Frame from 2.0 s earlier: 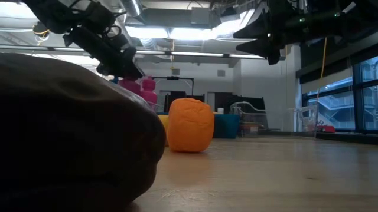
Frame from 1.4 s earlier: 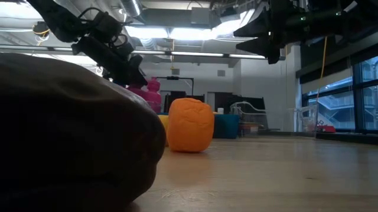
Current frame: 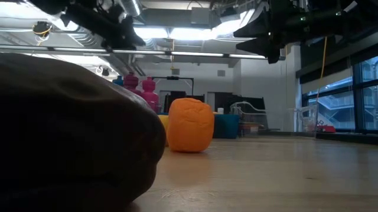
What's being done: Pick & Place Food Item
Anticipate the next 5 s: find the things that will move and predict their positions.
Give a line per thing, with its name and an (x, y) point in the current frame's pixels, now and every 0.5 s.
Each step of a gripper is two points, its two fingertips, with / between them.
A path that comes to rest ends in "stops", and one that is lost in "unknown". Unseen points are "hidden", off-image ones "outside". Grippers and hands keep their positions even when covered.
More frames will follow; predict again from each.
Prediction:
round orange toy fruit: hidden hidden hidden hidden hidden hidden hidden hidden hidden (118, 81) (144, 54)
robot's left gripper: (134, 47)/(142, 43) (139, 35)/(140, 24) (141, 18)/outside (130, 44)/(119, 28) (115, 59)/(87, 36) (112, 73)/(69, 52) (114, 107)/(65, 100) (112, 126)/(66, 121) (102, 127)/(76, 122) (124, 79)/(104, 71) (158, 21)/(152, 22)
robot's right gripper: (233, 35)/(236, 47) (230, 38)/(232, 51) (219, 31)/(219, 47) (219, 18)/(217, 37) (222, 17)/(219, 38) (225, 12)/(221, 34) (228, 8)/(223, 31) (229, 8)/(223, 32) (229, 8)/(223, 32) (229, 8)/(224, 31) (225, 8)/(222, 31)

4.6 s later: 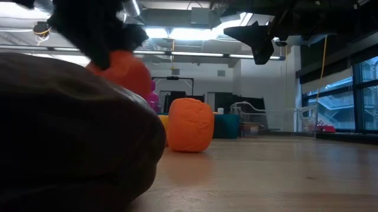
round orange toy fruit: (118, 81) (150, 47) (173, 22) (177, 16) (176, 18) (174, 20) (178, 26) (183, 34) (189, 41) (197, 58) (199, 76)
robot's left gripper: (130, 69)/(112, 62) (161, 17)/(157, 19) (175, 10)/(173, 15) (178, 9)/(176, 15) (178, 10)/(176, 17) (179, 9)/(177, 16) outside/(178, 1) outside outside (121, 36)/(122, 26) (125, 52)/(124, 43)
robot's right gripper: (229, 8)/(224, 31) (221, 10)/(220, 32) (208, 6)/(208, 26) (193, 6)/(191, 36) outside/(170, 32) (169, 1)/(170, 28) outside/(171, 24) (180, 9)/(183, 31) (182, 29)/(187, 45) (189, 50)/(196, 61) (188, 62)/(196, 68)

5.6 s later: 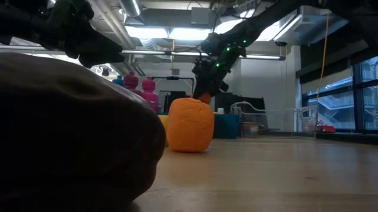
round orange toy fruit: (203, 98) (204, 104) (206, 111) hidden hidden hidden hidden hidden hidden hidden hidden
robot's left gripper: (125, 58)/(123, 50) (125, 58)/(123, 50) (125, 58)/(123, 50) (125, 58)/(123, 51) (124, 59)/(123, 52) (124, 60)/(122, 53) (124, 59)/(122, 53) (123, 63)/(121, 58) (124, 59)/(122, 55) (125, 58)/(123, 53) (131, 72)/(128, 66)
robot's right gripper: (193, 99)/(201, 101) (192, 107)/(200, 109) (197, 113)/(204, 114) (196, 113)/(204, 114) (196, 113)/(204, 114) (185, 84)/(194, 89) (158, 13)/(164, 29) outside/(153, 5) outside/(204, 17) (255, 28)/(254, 46) (257, 61)/(255, 77)

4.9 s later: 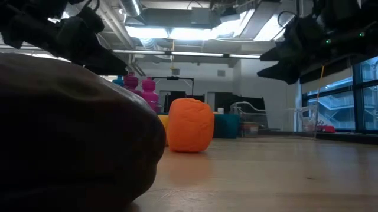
robot's left gripper: (128, 72)/(126, 66) (133, 54)/(122, 38) (108, 21)/outside (117, 6)/outside (110, 45)/outside (106, 54)/outside (121, 60)/(112, 0) (124, 72)/outside (99, 74)/outside (67, 110)/outside (40, 142)/outside
robot's right gripper: (259, 59)/(257, 75) (257, 62)/(252, 81) (263, 56)/(255, 79) (281, 47)/(265, 77) (298, 38)/(276, 72) (305, 36)/(280, 71) (305, 37)/(280, 71) (306, 43)/(282, 76) (304, 45)/(281, 78) stops

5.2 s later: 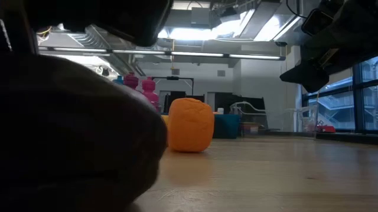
dark brown toy food: (61, 134) (71, 136) (86, 139) (99, 141) (141, 111) hidden (106, 0) (116, 23) (133, 45) (146, 48) (158, 45)
robot's left gripper: outside (54, 180)/outside (71, 177)/(23, 105) (106, 166)/(100, 146) (140, 115)/(135, 107) outside outside (124, 29)/(116, 14) (141, 51)/(137, 45) (150, 44)/(149, 44) (165, 49)/(165, 51)
robot's right gripper: (305, 48)/(282, 79) (304, 49)/(282, 80) (304, 49)/(282, 80) (304, 49)/(282, 80) (300, 49)/(280, 79) outside/(270, 41) outside/(261, 33) outside/(226, 33) (185, 25)/(187, 59) (169, 26)/(172, 58) (170, 22)/(172, 52)

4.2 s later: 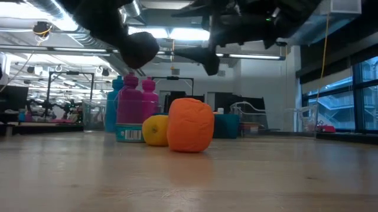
dark brown toy food: (139, 50) (151, 47) (163, 44) (175, 41) (175, 42) (175, 43) (181, 47) (192, 57) (195, 76) (195, 91) (198, 97)
robot's left gripper: (144, 56)/(141, 53) (157, 42)/(157, 43) (171, 48)/(171, 50) (174, 44)/(174, 47) (174, 44)/(174, 47) (174, 38)/(175, 38) (156, 22)/(154, 16) (148, 16)/(145, 3) (143, 32)/(136, 17) (143, 32)/(136, 19) (142, 36)/(135, 24)
robot's right gripper: (171, 16)/(173, 52) (169, 25)/(172, 55) (171, 23)/(173, 53) (171, 25)/(172, 51) (172, 30)/(172, 47) (172, 32)/(173, 48) (179, 41)/(179, 56) (192, 51)/(196, 61) (191, 67)/(195, 75) (181, 87)/(186, 94) (187, 98)/(193, 101)

